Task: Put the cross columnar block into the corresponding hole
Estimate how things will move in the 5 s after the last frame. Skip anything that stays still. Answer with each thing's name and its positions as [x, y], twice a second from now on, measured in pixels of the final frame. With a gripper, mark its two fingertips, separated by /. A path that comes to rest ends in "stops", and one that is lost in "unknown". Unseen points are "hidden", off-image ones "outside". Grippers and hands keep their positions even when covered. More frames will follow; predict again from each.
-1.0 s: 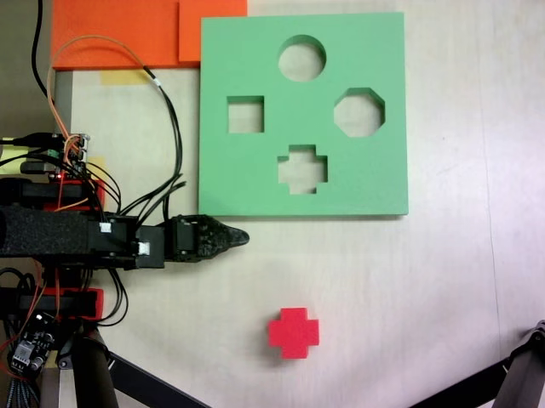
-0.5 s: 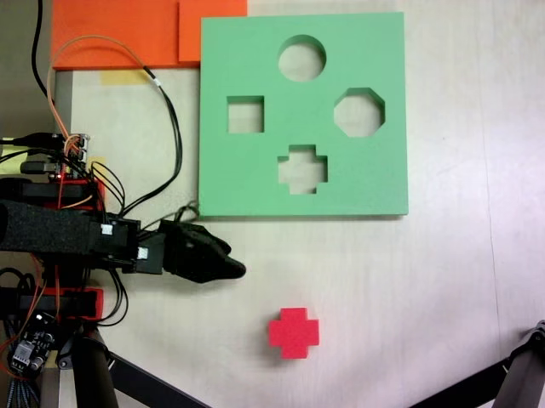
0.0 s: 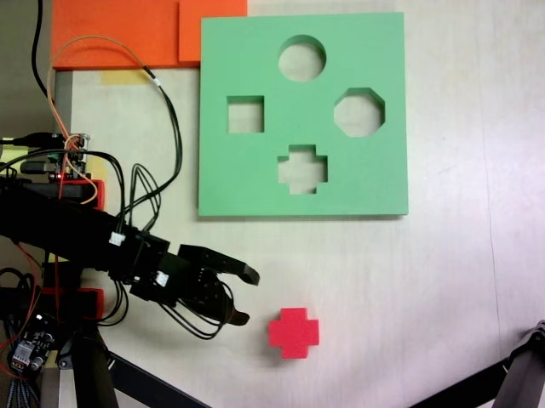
red cross-shaped block: [294, 333] [294, 333] [294, 333] [294, 333] [295, 334] [297, 260] [299, 203] [299, 172] [301, 164] stops
gripper: [250, 318]/[256, 294] [265, 372]/[268, 316] [287, 366]/[284, 312] [296, 369]/[294, 316] [292, 367]/[290, 317] [278, 311]/[272, 265] [290, 210]/[282, 165] [293, 195]/[288, 149] [295, 190]/[291, 146] [302, 197]/[297, 147] [277, 168]/[248, 164]

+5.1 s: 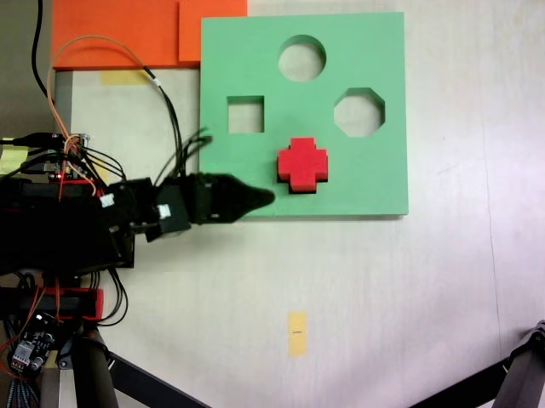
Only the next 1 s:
gripper: [279, 187]/[250, 185] [255, 241]/[235, 242] [249, 241]/[228, 243]

